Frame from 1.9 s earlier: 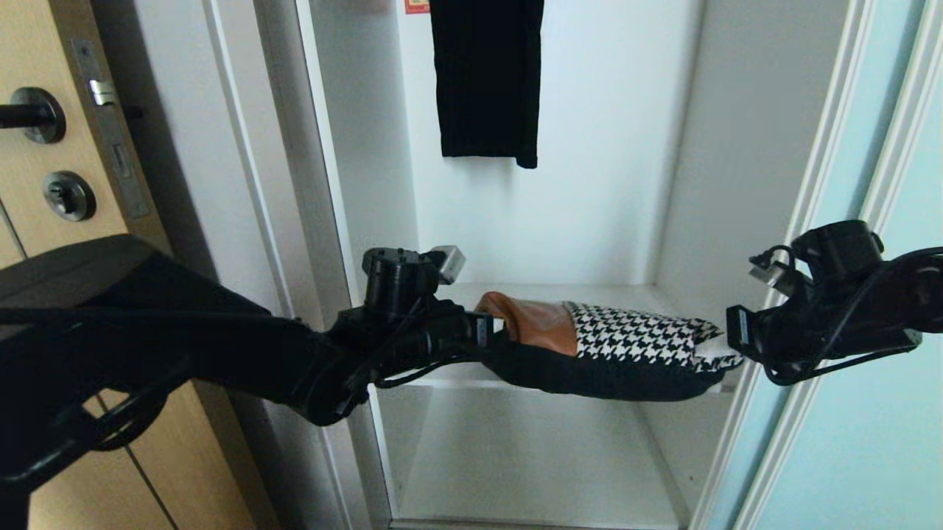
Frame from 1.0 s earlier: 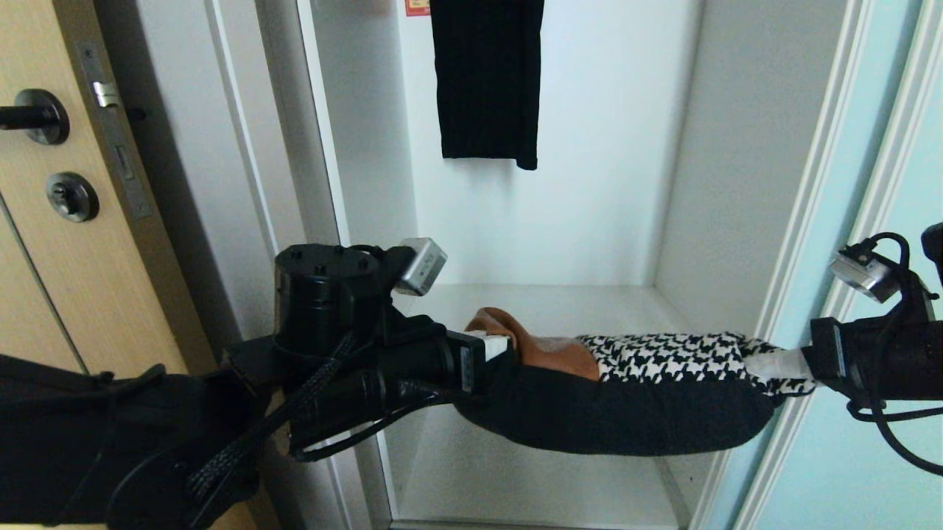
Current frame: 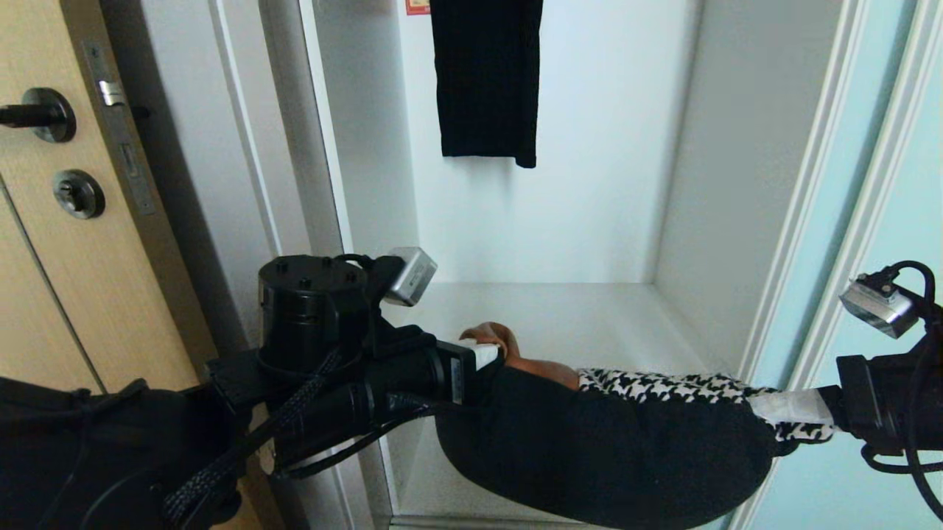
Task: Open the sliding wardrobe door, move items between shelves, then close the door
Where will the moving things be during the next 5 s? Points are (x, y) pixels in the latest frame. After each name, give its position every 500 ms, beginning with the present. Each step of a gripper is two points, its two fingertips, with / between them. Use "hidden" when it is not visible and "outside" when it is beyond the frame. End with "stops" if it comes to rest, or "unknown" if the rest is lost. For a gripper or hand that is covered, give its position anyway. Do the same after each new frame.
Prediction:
brown and houndstooth cushion: (610, 434) (609, 452) (611, 454) (610, 457) (609, 458) (607, 451) (607, 440) (608, 432) (608, 425) (608, 418) (607, 413)
robot's left gripper: (489, 343)/(490, 343) (489, 345)/(490, 345) (489, 346)/(490, 347) (487, 350)/(488, 350) (488, 351)/(489, 351) (488, 354)/(489, 354) (492, 356)/(493, 356) stops
robot's right gripper: (742, 393)/(744, 395) (743, 388)/(745, 390) (743, 388)/(745, 390) (741, 388)/(743, 389) (739, 391)/(740, 392) (732, 392)/(734, 393) (725, 387)/(727, 389) (718, 388)/(720, 389) (715, 392)/(717, 394) (708, 393)/(710, 394) (707, 395)/(709, 396)

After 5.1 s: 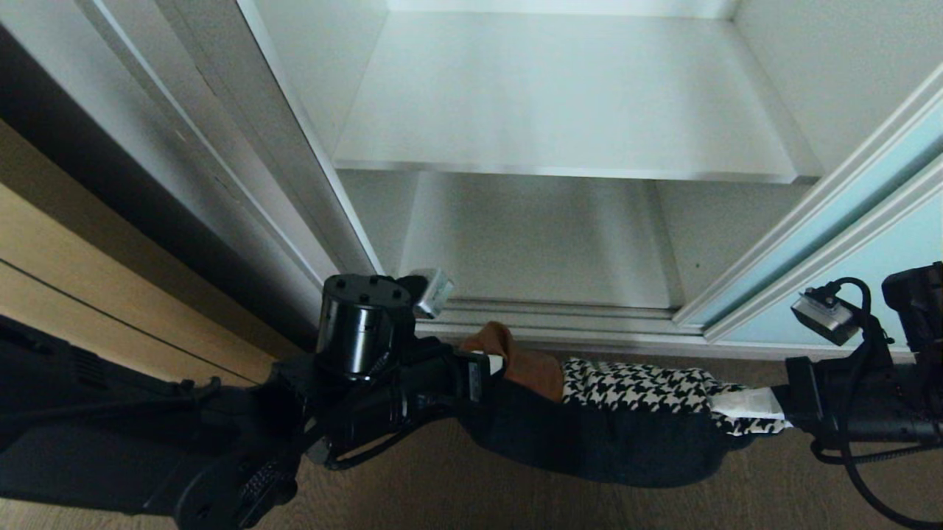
brown and houndstooth cushion: (607, 412) (602, 403) (586, 364) (569, 333) (552, 302) (541, 277) (543, 265) (549, 233) (549, 236) (545, 262) (543, 262)
robot's left gripper: (497, 358)/(498, 358) (496, 361)/(497, 362) (494, 321)/(496, 322) (483, 251)/(484, 251) (470, 218)/(471, 218) (474, 275)/(475, 275) (472, 284)/(472, 284) (471, 165)/(472, 165) (475, 193)/(476, 193) (473, 298)/(474, 298) (459, 327)/(460, 327)
robot's right gripper: (707, 395)/(709, 397) (704, 398)/(706, 400) (686, 337)/(688, 339) (647, 265)/(649, 266) (620, 231)/(621, 232) (621, 283)/(622, 284) (629, 294)/(630, 295) (641, 179)/(642, 180) (628, 204)/(629, 205) (617, 288)/(619, 289) (614, 300)/(615, 301)

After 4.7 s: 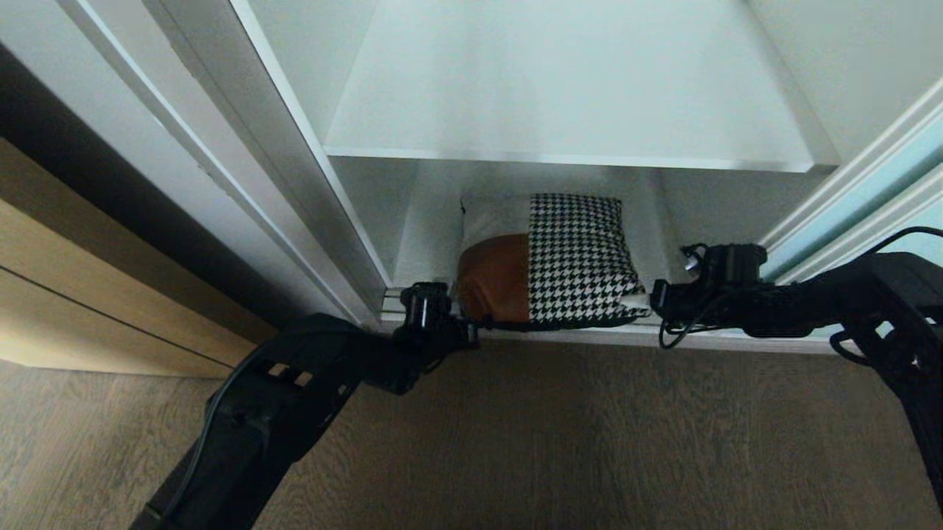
brown and houndstooth cushion: (545, 261) (541, 264) (538, 267) (536, 270) (530, 274) (525, 276) (532, 272) stops
robot's left gripper: (470, 319)/(471, 319) (455, 319)/(455, 319) (450, 319)/(451, 319) (445, 326)/(446, 326) (433, 355)/(433, 355) (436, 342)/(436, 342) (443, 329)/(444, 330) (442, 333)/(443, 333) (442, 332)/(443, 332) (442, 321)/(443, 321) (442, 330)/(442, 330)
robot's right gripper: (619, 297)/(620, 298) (612, 307)/(614, 309) (605, 320)/(607, 321) stops

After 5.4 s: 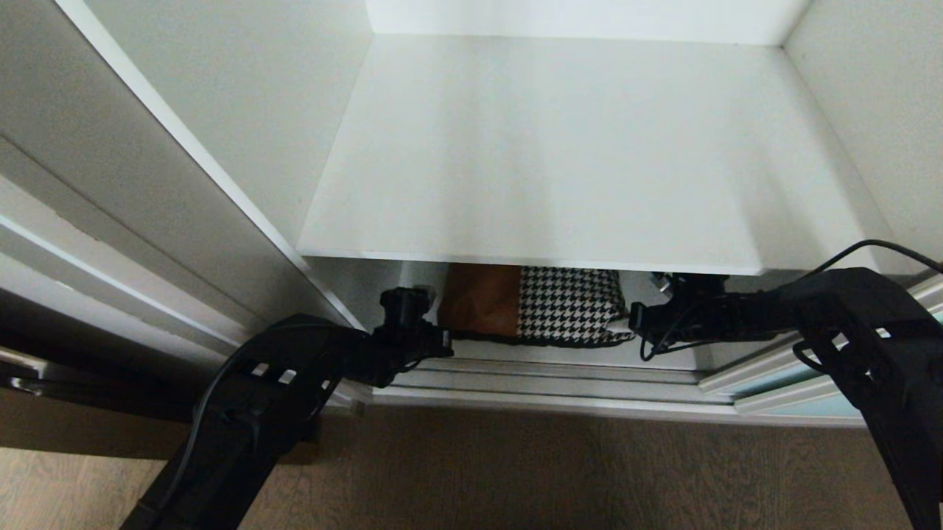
brown and houndstooth cushion: (532, 275) (531, 277) (532, 280) (532, 280) (532, 280) (532, 280) (531, 271) (530, 257) (528, 240) (526, 221) (526, 219)
robot's left gripper: (442, 328)/(443, 328) (434, 328)/(441, 328) (424, 317)/(453, 320) (421, 319)/(460, 323) (404, 313)/(450, 316) (400, 310)/(448, 311) (410, 330)/(457, 332) (413, 346)/(461, 350) (412, 348)/(460, 352) (412, 346)/(461, 349) (427, 352)/(441, 352)
robot's right gripper: (606, 323)/(607, 324) (605, 322)/(610, 326) (598, 321)/(619, 335) (598, 314)/(624, 328) (600, 332)/(633, 344) (600, 341)/(635, 353) (602, 354)/(638, 367) (605, 366)/(641, 379) (605, 369)/(642, 383) (605, 368)/(642, 382) (614, 371)/(636, 380)

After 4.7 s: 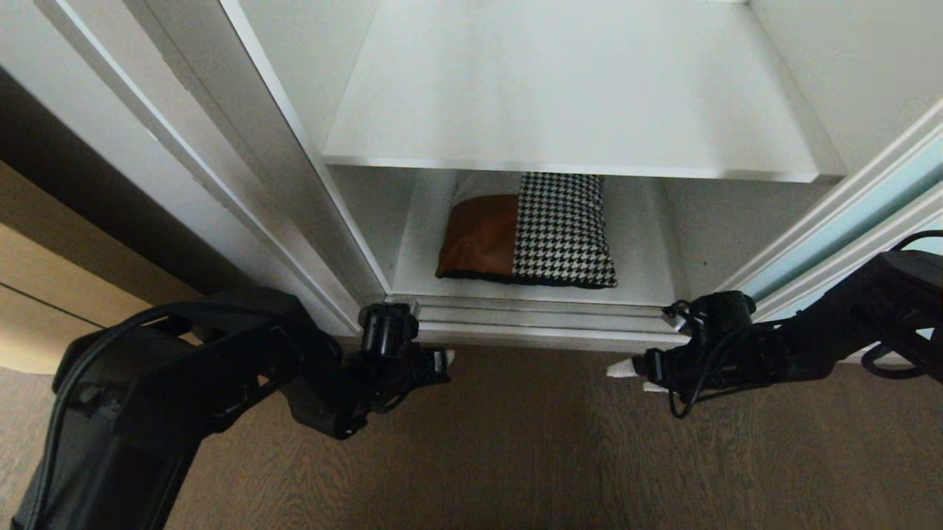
robot's left gripper: (419, 350)/(451, 351) (431, 351)/(431, 351) (396, 354)/(397, 354) (301, 341)/(302, 341) (141, 344)/(143, 344) outside outside outside outside outside outside
robot's right gripper: (606, 370)/(641, 383) (625, 377)/(632, 380) (648, 401)/(649, 401) (692, 431)/(693, 431) (739, 468)/(740, 468) (770, 511)/(771, 511) (773, 520)/(774, 520) (772, 522)/(773, 522) (773, 522)/(774, 522) (773, 519)/(774, 519) (784, 513)/(785, 513)

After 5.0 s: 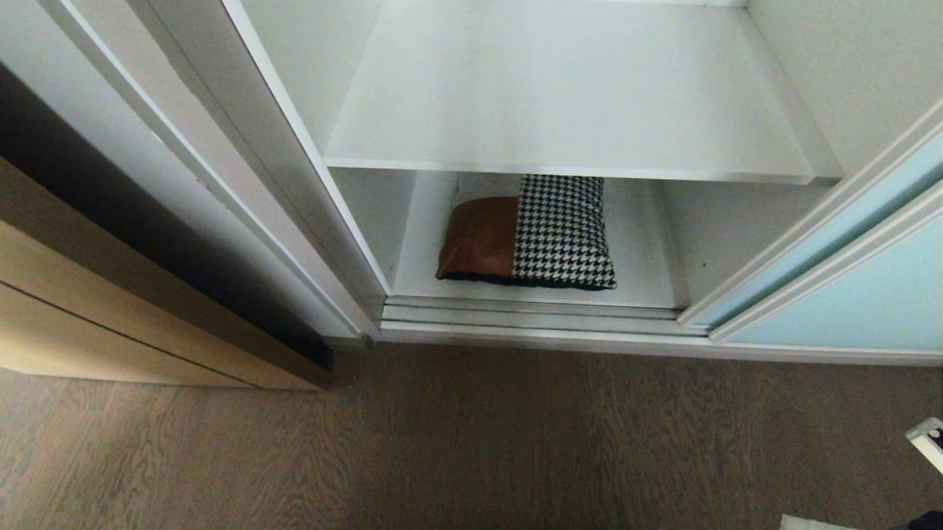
robot's right gripper: (784, 513)/(785, 513) (851, 517)/(852, 517) outside outside outside stops

